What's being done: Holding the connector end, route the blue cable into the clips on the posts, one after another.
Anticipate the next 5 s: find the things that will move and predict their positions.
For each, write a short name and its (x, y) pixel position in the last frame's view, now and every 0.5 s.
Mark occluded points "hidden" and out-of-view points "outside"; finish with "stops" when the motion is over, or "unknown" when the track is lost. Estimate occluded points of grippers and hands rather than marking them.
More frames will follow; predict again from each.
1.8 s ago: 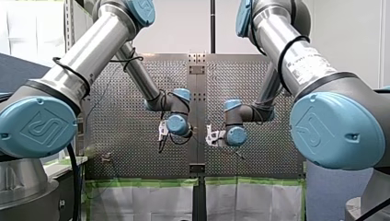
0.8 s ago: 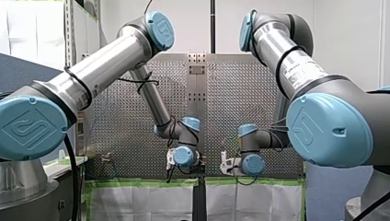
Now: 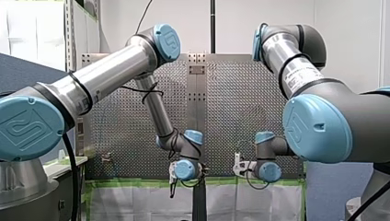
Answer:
blue cable: (147, 112) (149, 112) (152, 112) (154, 113) (156, 113) (157, 113) stops
robot's left gripper: (203, 170) (211, 163) (217, 170) (221, 164) (225, 161) (228, 164) (232, 165) (234, 160) (234, 160) (236, 159) (238, 160)
robot's right gripper: (250, 169) (257, 166) (261, 166) (262, 165) (263, 160) (269, 158) (266, 156) (270, 156) (271, 153) (270, 150) (267, 151)

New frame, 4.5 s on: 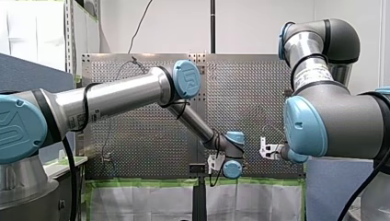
robot's left gripper: (236, 159) (238, 160) (238, 161) (238, 159) (237, 155) (234, 156) (233, 154) (231, 156) (227, 154) (227, 151) (230, 151)

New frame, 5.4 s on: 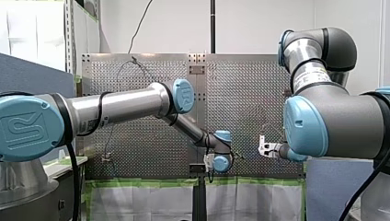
robot's left gripper: (231, 155) (229, 157) (233, 165) (235, 160) (240, 161) (243, 160) (242, 160) (241, 160) (246, 152) (235, 140) (225, 134)

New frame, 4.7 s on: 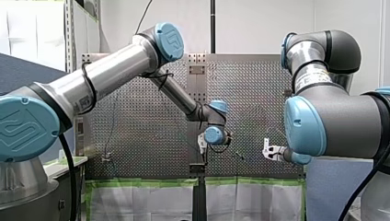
robot's left gripper: (228, 138) (222, 130) (216, 117) (210, 108) (201, 102) (195, 93) (187, 86) (183, 100) (178, 118) (174, 123) (174, 123)
robot's right gripper: (270, 152) (270, 153) (269, 153) (269, 154) (269, 154) (268, 154) (269, 154) (270, 142) (274, 129) (275, 123) (275, 123)

